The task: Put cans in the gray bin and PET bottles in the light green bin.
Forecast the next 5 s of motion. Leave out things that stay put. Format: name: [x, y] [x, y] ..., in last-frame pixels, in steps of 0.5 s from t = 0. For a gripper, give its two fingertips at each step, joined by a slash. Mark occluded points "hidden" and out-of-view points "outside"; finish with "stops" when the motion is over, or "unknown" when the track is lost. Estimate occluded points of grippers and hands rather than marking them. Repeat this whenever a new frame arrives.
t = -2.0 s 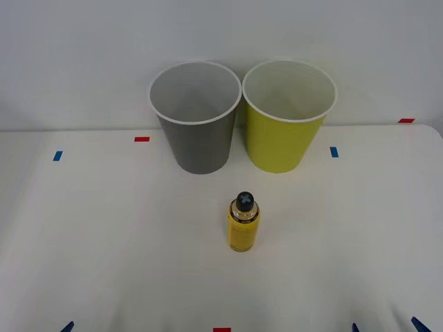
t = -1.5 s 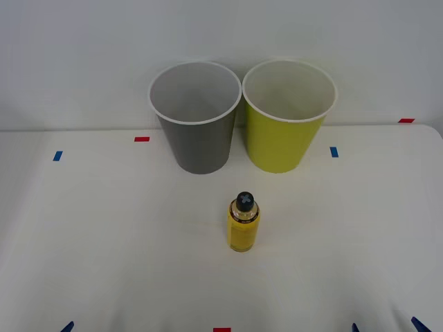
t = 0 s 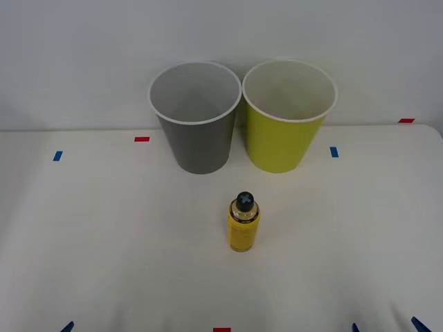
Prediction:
robot's left gripper: outside/[74, 325] outside/[74, 325] outside/[74, 325] outside/[75, 325] [134, 306]/[82, 293] [173, 292]/[127, 266] [197, 280]/[156, 248] [206, 268]/[167, 236] [227, 267]/[190, 232] [242, 248]/[205, 215] [259, 240]/[222, 207]

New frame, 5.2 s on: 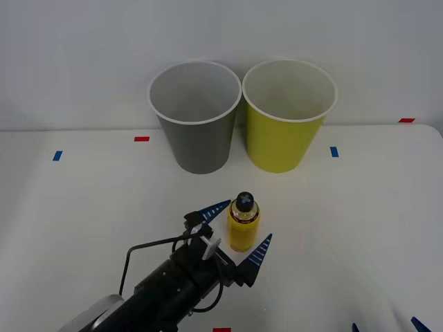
yellow PET bottle with black cap: [243, 223] [243, 223] [242, 222] [243, 218] [231, 200] [201, 163] [203, 117] [238, 72] [274, 26] [314, 20] [326, 28]
robot's left gripper: [268, 236]/[231, 204] [274, 229]/[237, 196] [265, 216]/[247, 199] [258, 211]/[251, 205] [244, 195]/[237, 189] [214, 168]/[206, 162] [205, 94]/[196, 88] [238, 36]/[228, 31] outside [332, 1]/outside [337, 18]/[327, 15]

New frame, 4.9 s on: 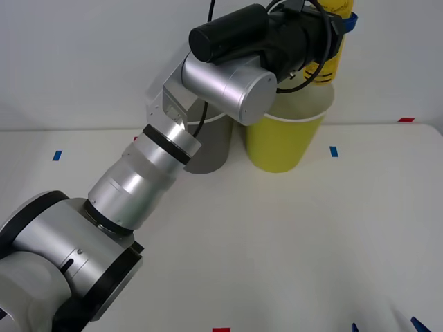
yellow PET bottle with black cap: [331, 27] [311, 32] [301, 71] [291, 114] [289, 122] stops
robot's left gripper: [344, 14]/[334, 12] [323, 22]/[314, 18] [339, 27]/[301, 13] [318, 0]/outside [258, 31]/[210, 6] [194, 96]/[143, 72] [175, 163]/[126, 146] [178, 193]/[130, 179] [167, 206]/[121, 193] [138, 244]/[91, 236] [121, 280]/[71, 275]

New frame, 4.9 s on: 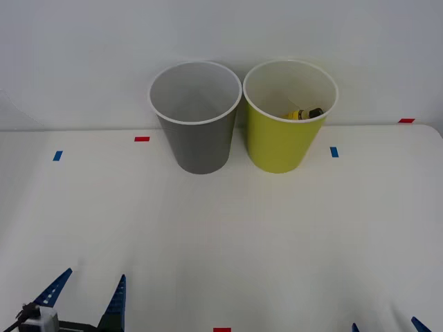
robot's left gripper: [122, 275]/[73, 270] [128, 301]/[77, 291] [135, 312]/[85, 294] [139, 315]/[89, 301] [136, 314]/[86, 301] stops

